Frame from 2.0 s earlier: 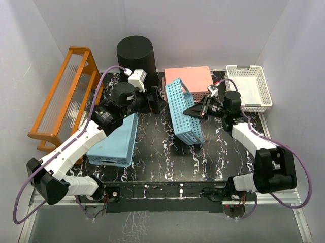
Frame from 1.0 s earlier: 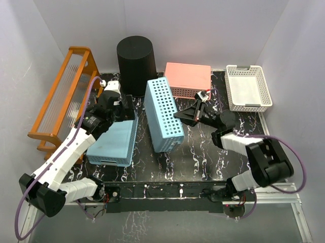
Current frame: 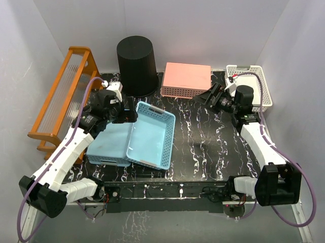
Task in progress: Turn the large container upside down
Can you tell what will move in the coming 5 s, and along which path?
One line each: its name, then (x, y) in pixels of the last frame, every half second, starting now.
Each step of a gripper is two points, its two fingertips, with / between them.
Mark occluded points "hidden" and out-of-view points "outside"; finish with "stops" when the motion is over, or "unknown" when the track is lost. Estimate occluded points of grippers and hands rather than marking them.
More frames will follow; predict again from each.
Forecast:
light blue perforated basket: (151, 135) (153, 140) (155, 140) (175, 141) (182, 141) (181, 141) (174, 138) (154, 135) (158, 137) (170, 134) (172, 132)
robot's left gripper: (118, 115)/(137, 115) (113, 117)/(131, 115) (108, 122)/(124, 117) (108, 121)/(125, 116) (109, 121)/(126, 116) (107, 121)/(124, 117) (109, 122)/(125, 118) (110, 122)/(126, 119) (112, 118)/(128, 115) (116, 116)/(131, 113) (121, 116)/(135, 114)
robot's right gripper: (193, 98)/(201, 104) (162, 124)/(178, 124) (165, 138)/(172, 137) (184, 139)/(189, 139) (168, 133)/(183, 133) (156, 143)/(166, 141) (156, 140)/(157, 140) (145, 127)/(146, 127) (161, 125)/(161, 125) (184, 120)/(185, 126) (200, 106)/(214, 114)

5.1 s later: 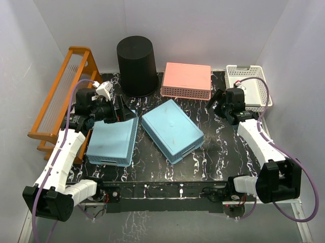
light blue perforated basket: (173, 131) (173, 131) (173, 131) (173, 131) (170, 132) (166, 132) (160, 136) stops
white perforated basket: (248, 89) (248, 89) (246, 89) (240, 94) (223, 105) (203, 117) (192, 116) (197, 119) (203, 118) (208, 122) (210, 125)
robot's left gripper: (122, 117)/(135, 115) (125, 117)/(137, 116) (127, 116)/(139, 114) (128, 115)/(140, 114) (129, 118)/(140, 116) (128, 120)/(139, 118) (130, 119)/(141, 117) (131, 120)/(142, 117) (130, 121)/(142, 119) (131, 117)/(142, 115) (115, 104)/(131, 102)
robot's right gripper: (207, 104)/(222, 113) (215, 85)/(232, 90) (226, 91)/(237, 94) (224, 95)/(225, 95) (222, 96)/(223, 97) (202, 115)/(203, 116) (197, 115)/(197, 116) (206, 117)/(206, 118) (217, 118)/(217, 121) (235, 118)/(246, 129) (217, 91)/(232, 99)

